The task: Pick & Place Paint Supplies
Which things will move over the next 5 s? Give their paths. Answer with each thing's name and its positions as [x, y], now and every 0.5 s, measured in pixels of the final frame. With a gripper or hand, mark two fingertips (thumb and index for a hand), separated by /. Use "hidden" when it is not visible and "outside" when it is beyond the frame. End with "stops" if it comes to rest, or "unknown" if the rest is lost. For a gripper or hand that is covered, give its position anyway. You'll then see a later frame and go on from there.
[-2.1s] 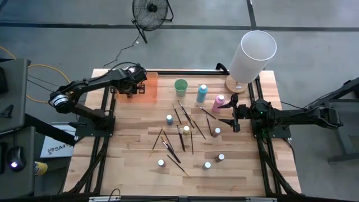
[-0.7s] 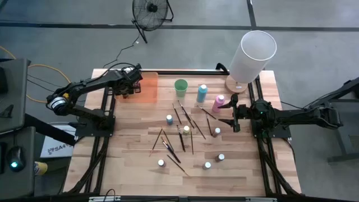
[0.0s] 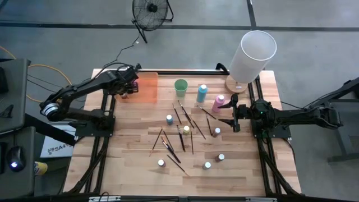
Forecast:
small blue paint bottle: [169, 120] [169, 120] [169, 120] [169, 120] [169, 120] [169, 120] [168, 115] [163, 103] hidden hidden hidden
robot's left gripper: [119, 91]/[128, 90] [140, 86]/[146, 88] [160, 94]/[163, 102] [166, 106]/[168, 117] [171, 113]/[172, 123] [170, 114]/[171, 121] [171, 115]/[171, 119] [160, 95]/[163, 97] [147, 86]/[151, 87] [133, 88]/[137, 88] [130, 92]/[133, 91]

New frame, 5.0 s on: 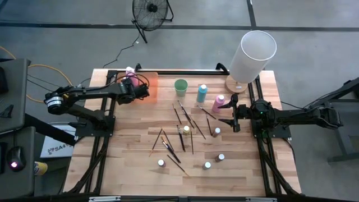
robot's left gripper: [130, 92]/[133, 91] [130, 93]/[134, 92] [129, 94]/[134, 93] [130, 88]/[136, 88] [146, 91]/[154, 96] [149, 113]/[154, 120] [152, 136]/[155, 145] [160, 146]/[161, 158] [160, 150]/[160, 165] [161, 149]/[158, 164] [163, 153]/[159, 168]

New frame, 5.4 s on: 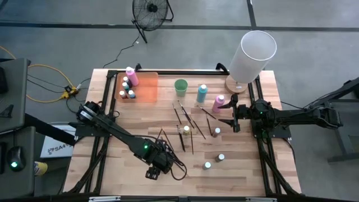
small magenta paint bottle: hidden hidden hidden hidden hidden [148, 89] [141, 89] [136, 91] stops
human hand: outside outside outside outside outside outside [123, 201]/[127, 194] [116, 201]/[119, 195] [112, 200]/[115, 194] outside outside
robot's left gripper: [163, 155]/[160, 168] [163, 158]/[161, 165] [165, 157]/[164, 162] [164, 134]/[165, 138] [156, 98]/[159, 101] [146, 84]/[149, 86] [138, 84]/[142, 85] [132, 88]/[136, 88] [131, 87]/[136, 87] [131, 88]/[135, 88] [127, 85]/[137, 85]

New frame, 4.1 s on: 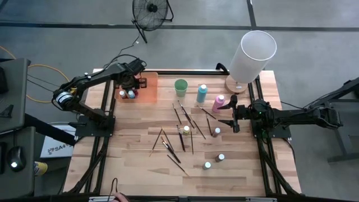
robot's left gripper: [131, 88]/[135, 88] [130, 88]/[135, 88] [129, 83]/[139, 83] [160, 84]/[164, 93] [176, 116]/[173, 126] [183, 119]/[181, 129] [187, 118]/[186, 128] [189, 123]/[186, 134] [188, 125]/[186, 134] [187, 127]/[186, 131] [186, 126]/[185, 130]

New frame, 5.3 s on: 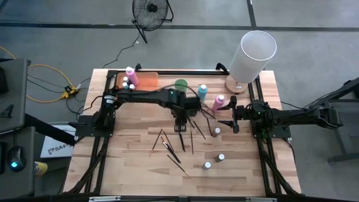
robot's left gripper: [183, 116]/[183, 120] [163, 90]/[165, 94] [147, 86]/[150, 89] [141, 89]/[144, 90] [137, 91]/[141, 92] [137, 93]/[141, 94] [135, 93]/[143, 94] [143, 83]/[151, 87] [164, 92]/[168, 99] [161, 96]/[164, 105] [161, 104]/[165, 111]

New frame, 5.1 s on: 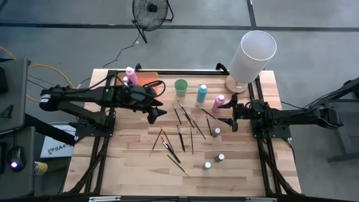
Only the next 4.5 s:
small reddish-brown paint bottle: [216, 132] [216, 132] [216, 132] [216, 132] [216, 132] [216, 132] [216, 132] [210, 128] [201, 121] [192, 114]
robot's left gripper: [163, 104]/[167, 111] [166, 101]/[170, 108] [166, 101]/[170, 108] [166, 101]/[170, 108] [166, 101]/[170, 108] [166, 101]/[170, 108] [166, 101]/[170, 108] [166, 101]/[170, 108] [169, 98]/[172, 107] [178, 94]/[180, 105]
robot's right gripper: [217, 118]/[217, 108] [222, 129]/[218, 122] [222, 126]/[218, 123] [223, 128]/[224, 121] [225, 134]/[227, 125] [221, 139]/[222, 129] [214, 138]/[215, 128] [213, 136]/[214, 132] [203, 132]/[203, 128] [189, 119]/[189, 115]

